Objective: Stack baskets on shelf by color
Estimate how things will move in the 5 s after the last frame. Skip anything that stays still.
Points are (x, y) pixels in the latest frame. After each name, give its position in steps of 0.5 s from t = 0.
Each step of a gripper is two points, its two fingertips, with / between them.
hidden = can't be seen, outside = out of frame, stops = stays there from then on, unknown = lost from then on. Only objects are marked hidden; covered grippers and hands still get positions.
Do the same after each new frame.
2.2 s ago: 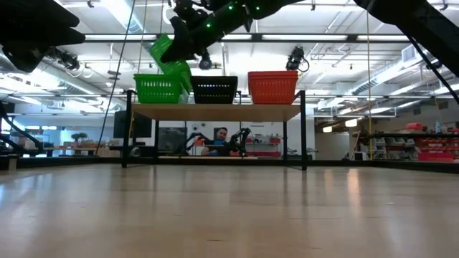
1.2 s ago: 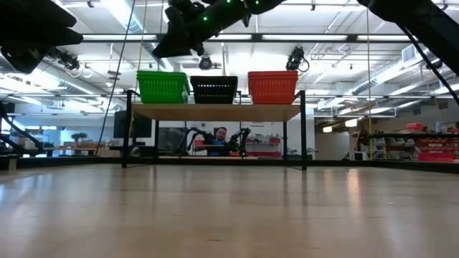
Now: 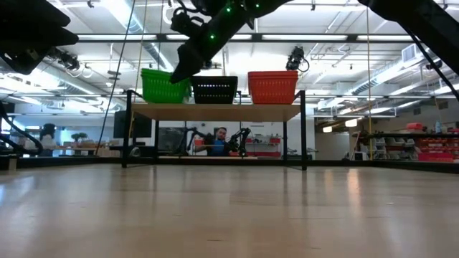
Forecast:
robot's left gripper: (77, 41)/(69, 25) (77, 40)/(69, 24) (77, 40)/(69, 24) (94, 47)/(87, 35) (137, 30)/(132, 20) (120, 40)/(115, 32) (105, 52)/(99, 45) (105, 51)/(96, 42) (115, 57)/(108, 50) (119, 66)/(113, 59) (120, 69)/(114, 62)
robot's right gripper: (170, 81)/(174, 78) (162, 74)/(166, 73) (157, 65)/(162, 64) (154, 42)/(160, 46) (187, 1)/(192, 8) (239, 8)/(242, 16) (280, 14)/(280, 24) (316, 20)/(311, 32) (345, 35)/(336, 45) (341, 55)/(338, 58) (344, 81)/(344, 81)

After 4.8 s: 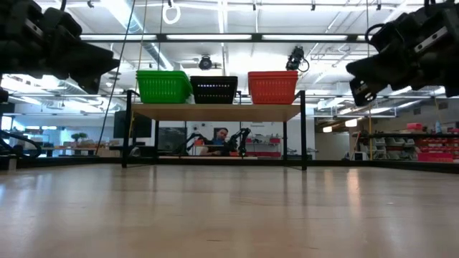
robot's right gripper: (346, 67)/(346, 67) (347, 82)/(347, 82) (361, 80)/(361, 80) (366, 77)/(365, 78) stops

